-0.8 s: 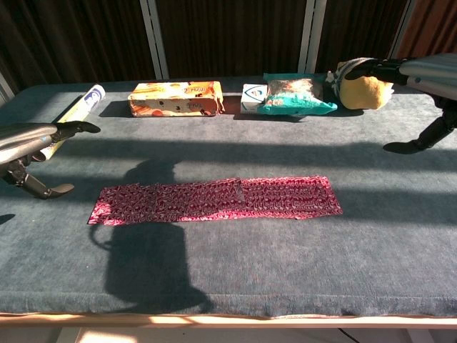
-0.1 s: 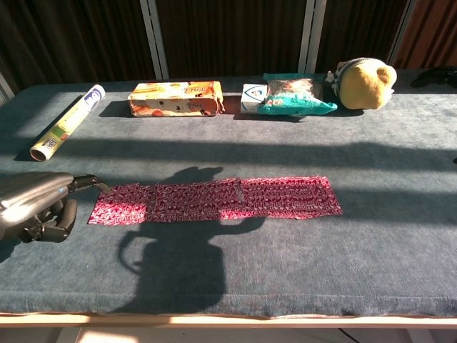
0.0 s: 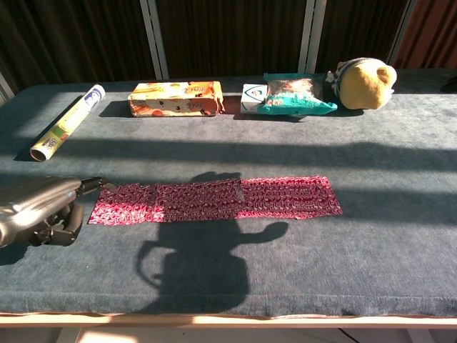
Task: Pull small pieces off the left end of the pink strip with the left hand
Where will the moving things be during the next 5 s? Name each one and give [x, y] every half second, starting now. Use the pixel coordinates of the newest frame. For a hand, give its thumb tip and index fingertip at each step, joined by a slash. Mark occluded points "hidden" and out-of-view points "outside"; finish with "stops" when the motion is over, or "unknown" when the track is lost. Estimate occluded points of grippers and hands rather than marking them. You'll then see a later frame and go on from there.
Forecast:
pink patterned playing card: [111, 205] [111, 205] [103, 206] [81, 210] [69, 212] [69, 212] hidden [69, 212] stops
pink patterned playing card: [119, 205] [119, 205] [119, 205] [119, 205] [119, 205] [119, 205] [119, 206] [113, 216] [91, 243] [71, 262] [71, 262]
left robot hand: [79, 204]/[116, 189] [81, 215]/[112, 199] [73, 218]/[104, 203] [31, 210]/[63, 200] [38, 201]/[71, 189] [81, 206]/[113, 186] [90, 221]/[121, 200] [82, 237]/[117, 215] [50, 266]/[96, 238] [21, 279]/[76, 246] outside

